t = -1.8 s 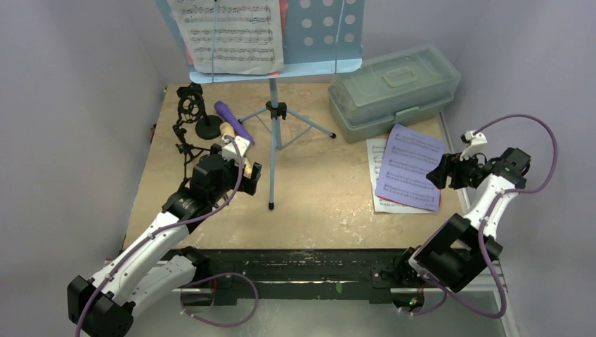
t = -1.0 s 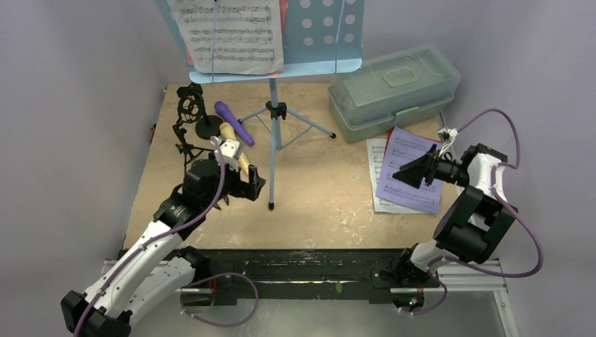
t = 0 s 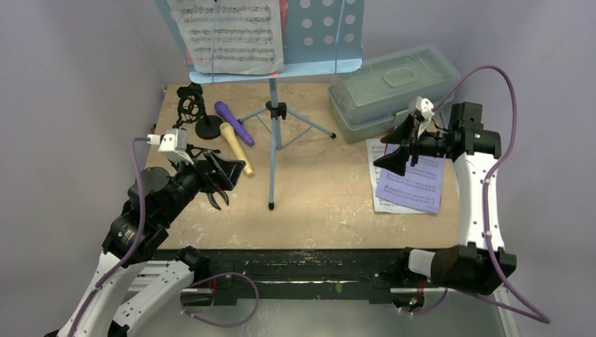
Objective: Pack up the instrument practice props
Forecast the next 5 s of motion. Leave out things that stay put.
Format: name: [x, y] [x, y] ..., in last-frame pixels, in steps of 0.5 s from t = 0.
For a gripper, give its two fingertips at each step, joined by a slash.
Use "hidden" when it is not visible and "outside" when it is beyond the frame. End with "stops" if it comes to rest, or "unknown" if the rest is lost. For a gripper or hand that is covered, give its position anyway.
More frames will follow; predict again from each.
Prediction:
robot's left gripper: [218, 161]/[244, 161] [214, 174]/[243, 175] [215, 169]/[245, 174] [208, 165]/[239, 170] stops
robot's right gripper: [374, 161]/[381, 140] [339, 144]/[343, 111] [302, 134]/[306, 97] [263, 130]/[270, 94] [263, 99]/[279, 63] [266, 76]/[289, 45] [262, 70]/[285, 50] [262, 61]/[287, 51] [257, 66]/[278, 56] [261, 58]/[287, 49] [256, 64]/[276, 54]

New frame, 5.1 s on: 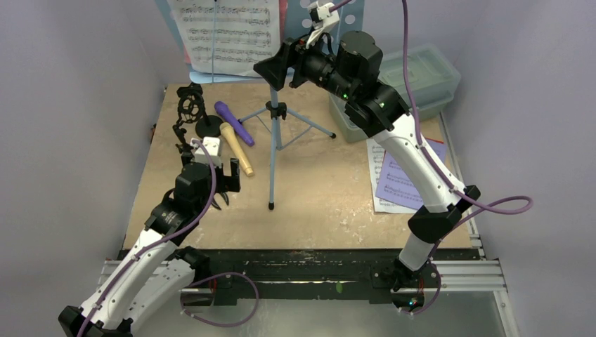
white sheet of music: [227, 32] [225, 34] [226, 33] [232, 14] [296, 2] [317, 3] [321, 40] [333, 98] [334, 157] [344, 175] [356, 169]
pink sheet of music: [233, 30] [231, 30] [230, 30] [230, 29] [225, 21] [227, 20] stops
robot's right gripper: [255, 64]/[275, 54] [256, 61]/[267, 53] [250, 38]/[259, 32] [260, 10]/[260, 9] outside outside outside [388, 58]/[389, 58] [381, 125]/[381, 125] [381, 155]/[381, 155] [385, 158]/[385, 158]

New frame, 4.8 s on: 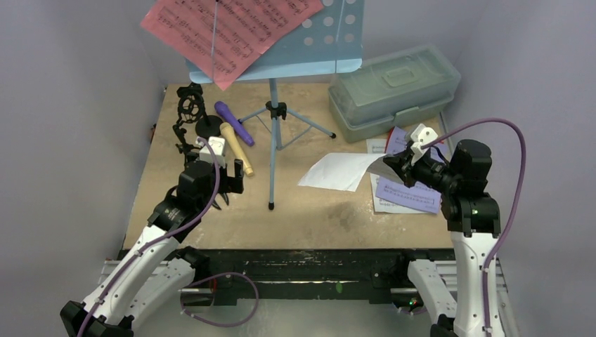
white sheet of music: [350, 171] [365, 165] [375, 160] [386, 155] [397, 151] [410, 153] [398, 185] stops
robot's left gripper: [212, 166]/[242, 172] [212, 167]/[242, 172] [213, 167]/[243, 172] [214, 167]/[243, 172] [214, 167]/[243, 172] [214, 167]/[244, 172] [214, 167]/[244, 173] [216, 168]/[246, 173] [225, 166]/[253, 175] [219, 128]/[250, 139] [226, 88]/[259, 98]
robot's right gripper: [384, 158]/[385, 157] [386, 158]/[387, 158] [392, 159]/[392, 158] [405, 158]/[405, 158] [416, 162]/[417, 162] [431, 164]/[437, 165] [429, 153]/[460, 155] [387, 166]/[407, 156] [384, 171]/[403, 158] stops

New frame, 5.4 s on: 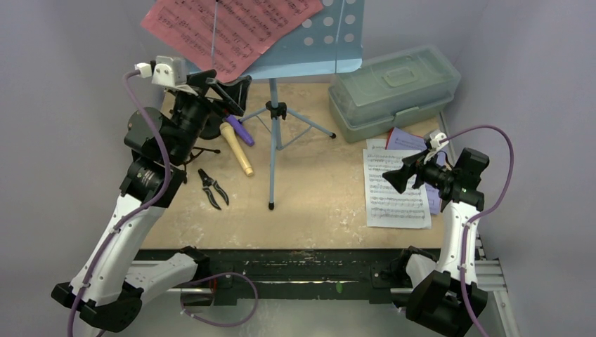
pink sheet of music: [230, 20] [230, 20] [230, 20] [230, 20] [230, 20] [228, 20] [214, 21] [180, 25] [156, 29] [135, 40] [129, 55]
robot's left gripper: [215, 70]/[248, 75] [188, 58]/[216, 48] [154, 49]/[157, 37] [163, 39]/[157, 38] [161, 35]/[157, 35] [156, 31]/[156, 31] [142, 24]/[142, 24] [102, 20]/[102, 20] [73, 27]/[73, 26] [53, 45]/[53, 44] [52, 62]/[52, 61]

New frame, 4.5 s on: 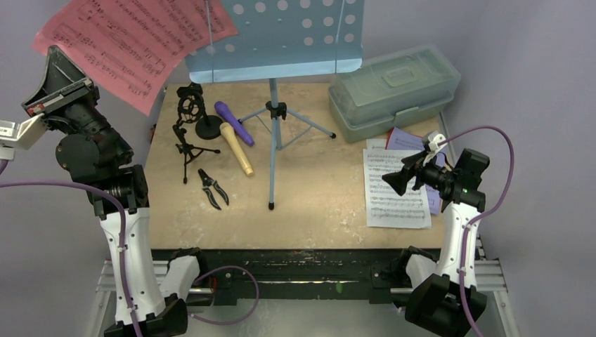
pink sheet of music: [133, 41] [129, 56] [132, 78] [151, 116] [171, 168] [216, 189] [245, 185] [265, 187] [285, 191] [306, 199] [326, 212]
robot's left gripper: [53, 46]/[52, 46] [51, 64]/[51, 63] [57, 88]/[57, 87] [98, 122]/[99, 121] [158, 146]/[159, 146] [218, 155]/[219, 156] [229, 157]/[229, 157] [235, 158]/[236, 158] [253, 158]/[254, 158] [345, 201]/[345, 201] [347, 188]/[348, 189]
robot's right gripper: [383, 175]/[401, 160] [383, 175]/[401, 160] [383, 175]/[401, 160] [383, 175]/[401, 160] [383, 175]/[402, 160] [383, 175]/[401, 160] [382, 176]/[400, 160] [380, 179]/[396, 162] [376, 184]/[390, 164] [366, 197]/[373, 170] [359, 208]/[358, 176]

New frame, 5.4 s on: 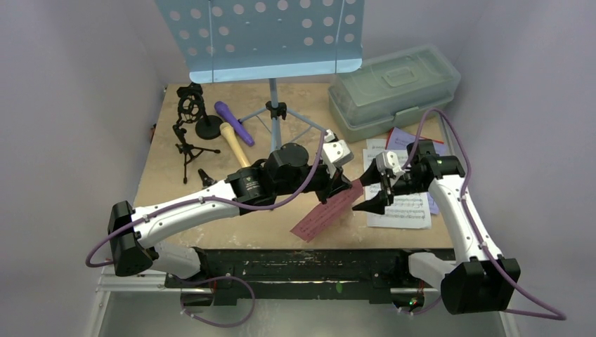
pink sheet of music: [328, 209] [341, 193] [367, 176] [388, 170] [382, 183] [376, 189] [372, 192] stops
cream toy microphone: [237, 149] [237, 149] [237, 149] [237, 149] [237, 149] [237, 149] [237, 149] [237, 149] [237, 149] [231, 152] [223, 157]
robot's left gripper: [352, 185]/[352, 185] [328, 165]/[342, 183] [276, 172]/[301, 188] [247, 183]/[274, 193] [237, 185]/[264, 192] [244, 182]/[272, 190] [248, 163]/[275, 167] [260, 149]/[282, 149] [270, 155]/[282, 155] [286, 158]/[288, 158] [294, 166]/[296, 167]
robot's right gripper: [352, 207]/[350, 187] [353, 190]/[353, 189] [383, 163]/[384, 162] [416, 149]/[418, 149] [408, 146]/[438, 143] [374, 169]/[392, 154] [371, 171]/[387, 154] [369, 173]/[383, 155] [355, 179]/[361, 163] [323, 139]/[330, 127] [290, 129]/[297, 122]

